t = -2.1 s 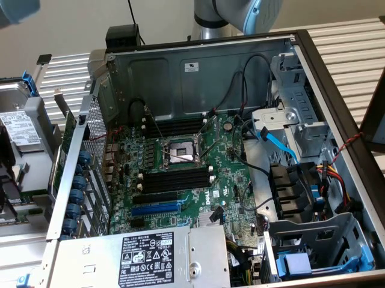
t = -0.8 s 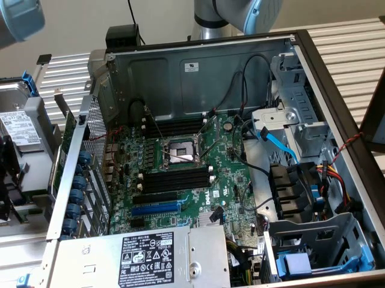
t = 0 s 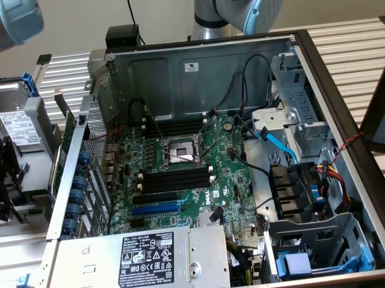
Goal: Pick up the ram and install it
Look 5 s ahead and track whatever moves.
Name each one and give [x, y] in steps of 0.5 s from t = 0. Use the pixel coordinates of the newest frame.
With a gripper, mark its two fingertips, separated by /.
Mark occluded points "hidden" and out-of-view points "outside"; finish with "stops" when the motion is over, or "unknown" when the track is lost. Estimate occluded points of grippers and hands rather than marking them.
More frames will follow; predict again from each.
green RAM stick: [6, 221] [6, 221] [6, 221] [6, 221] [6, 221] [6, 221] [3, 217] [1, 209] [0, 199] [0, 188] [0, 176]
black robot gripper: [18, 226]/[24, 206] [19, 224]/[24, 209] [21, 222]/[24, 211] [22, 220]/[25, 213] [23, 218]/[25, 215] [23, 218]/[25, 215] [20, 214]/[21, 211] [14, 206]/[16, 203] [8, 197]/[10, 194] [4, 188]/[5, 185] outside

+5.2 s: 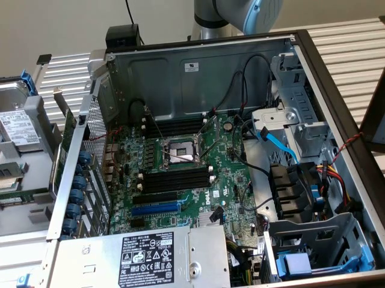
green RAM stick: [0, 172] [0, 158] [0, 144] [0, 130] [0, 115] [1, 105] [10, 100] [24, 97] [39, 96] [54, 94] [69, 91]
black robot gripper: outside outside outside outside [1, 113]/[2, 110] [7, 104]/[8, 101] [18, 99]/[19, 96] [33, 97]/[34, 94] [49, 95]/[50, 92] [64, 92]/[65, 89] [80, 90]/[81, 87]

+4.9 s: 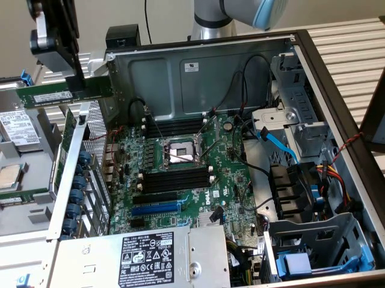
green RAM stick: [65, 92] [82, 90] [95, 88] [113, 87] [128, 86] [142, 85] [156, 86] [166, 88] [174, 90] [173, 92] [173, 95]
black robot gripper: [76, 91]/[77, 88] [93, 88]/[94, 85] [106, 86]/[108, 83] [125, 85]/[126, 82] [141, 84]/[141, 81] [155, 84]/[156, 81] [169, 84]/[169, 81] [179, 86]/[179, 83] [186, 89]/[186, 86] [186, 91]/[186, 88] [185, 94]/[185, 91]

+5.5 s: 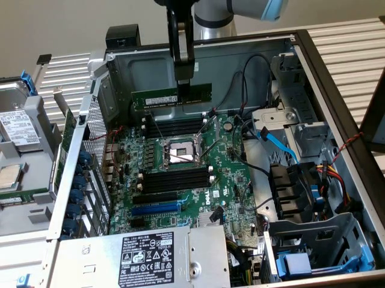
green RAM stick: [172, 97] [170, 100] [171, 102] [172, 104] [173, 108] [173, 113] [173, 120] [173, 127] [173, 134] [173, 140] [173, 144]
black robot gripper: [184, 96]/[184, 93] [182, 99]/[182, 96] [182, 101]/[182, 98] [183, 103]/[183, 100] [183, 106]/[183, 103] [183, 111]/[183, 108] [183, 118]/[183, 115] [183, 125]/[183, 122] [183, 132]/[183, 129] [183, 138]/[183, 135] [183, 142]/[183, 139]

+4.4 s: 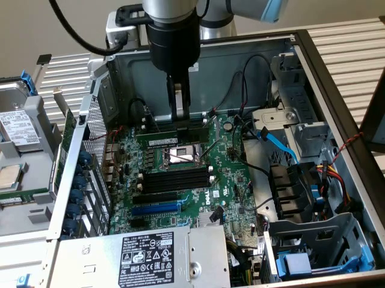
green RAM stick: [173, 139] [173, 143] [173, 146] [174, 150] [174, 154] [174, 157] [174, 158] [174, 160] stops
black robot gripper: [183, 137]/[183, 134] [183, 141]/[183, 138] [183, 145]/[183, 142] [183, 149]/[183, 146] [183, 152]/[183, 149] [184, 155]/[184, 152] [184, 157]/[184, 154] [184, 158]/[184, 155] stops

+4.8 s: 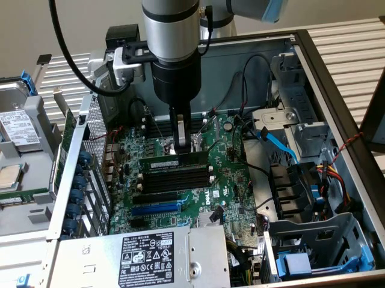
green RAM stick: [174, 161] [174, 163] [174, 166] [174, 168] [175, 170] [175, 171] [175, 172] stops
black robot gripper: [183, 160]/[183, 157] [184, 162]/[184, 159] [184, 164]/[184, 161] [185, 167]/[185, 164] [185, 169]/[185, 166] [185, 170]/[185, 167] [185, 171]/[185, 168] stops

